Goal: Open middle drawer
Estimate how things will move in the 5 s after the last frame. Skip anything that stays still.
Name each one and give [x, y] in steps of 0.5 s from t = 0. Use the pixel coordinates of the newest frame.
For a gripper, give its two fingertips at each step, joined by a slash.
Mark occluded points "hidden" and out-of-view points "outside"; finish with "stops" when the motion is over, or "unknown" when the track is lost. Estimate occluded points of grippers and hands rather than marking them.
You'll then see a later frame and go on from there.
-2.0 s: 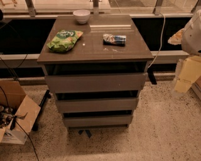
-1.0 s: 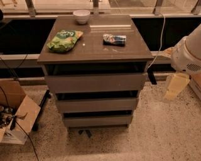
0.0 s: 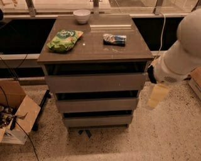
robot gripper: [151, 64]/[149, 108] [143, 68]/[136, 106] [137, 71]/[128, 105] [137, 74]/[127, 107] [137, 78]/[126, 109] [140, 83]/[128, 111] [141, 88]/[128, 113] [140, 89]/[127, 114] [136, 92]/[125, 117] [132, 93]/[125, 118] [129, 94]/[123, 118]

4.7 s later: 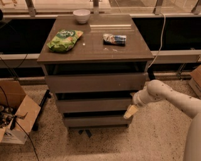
robot gripper: [130, 94]/[125, 118] [128, 94]/[123, 118] [127, 94]/[121, 117] [127, 95]/[119, 117] [126, 95]/[119, 112] [123, 99]/[121, 107] [122, 101]/[122, 107] [122, 102]/[122, 107] [122, 102]/[121, 107] [122, 102]/[121, 111] [122, 101]/[121, 120]

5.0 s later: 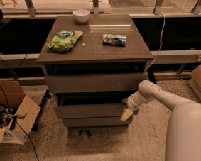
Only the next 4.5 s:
grey drawer: [96, 106] [96, 106] [96, 106] [97, 106] [97, 108] [97, 110] [97, 112] [98, 114] [98, 115] [97, 118]
robot gripper: [122, 101]/[121, 120] [122, 99]/[123, 123] [122, 99]/[123, 124] [121, 101]/[122, 122] [121, 105]/[121, 116] [121, 111]/[121, 119] [121, 115]/[121, 123] [121, 116]/[120, 131] [122, 117]/[120, 138] [123, 119]/[121, 143]

